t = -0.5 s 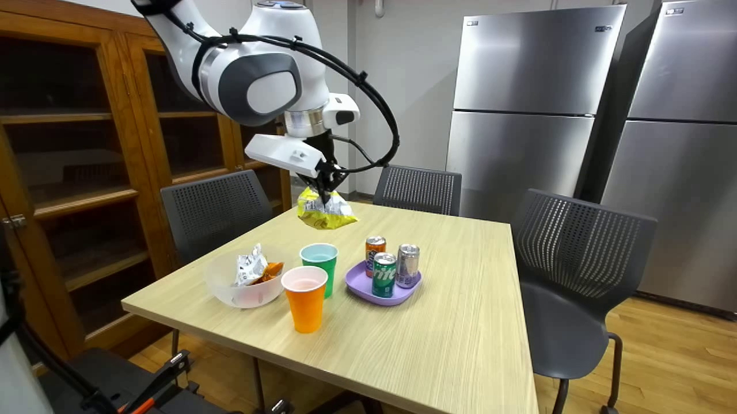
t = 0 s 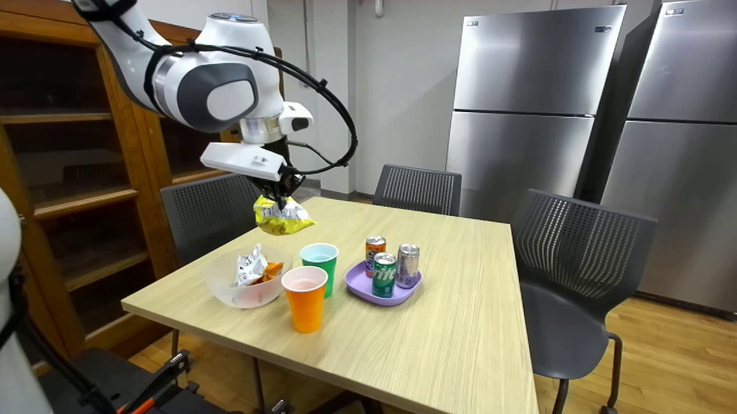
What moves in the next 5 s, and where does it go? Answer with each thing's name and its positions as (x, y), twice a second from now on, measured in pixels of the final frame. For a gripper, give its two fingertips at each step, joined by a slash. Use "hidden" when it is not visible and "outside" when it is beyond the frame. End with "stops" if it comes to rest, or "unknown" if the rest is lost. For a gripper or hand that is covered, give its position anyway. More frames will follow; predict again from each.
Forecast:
yellow snack bag: (282, 215) (260, 228) (237, 242) (233, 252) (242, 259) (246, 262) stops
gripper: (282, 206)/(281, 206) (243, 217)/(243, 217) (225, 230)/(225, 230) (230, 240)/(230, 240) (239, 246)/(239, 246) (248, 254)/(247, 254) (248, 253)/(248, 253) (259, 253)/(236, 253) (265, 238)/(227, 237) (271, 218)/(233, 214) (292, 202)/(252, 198)

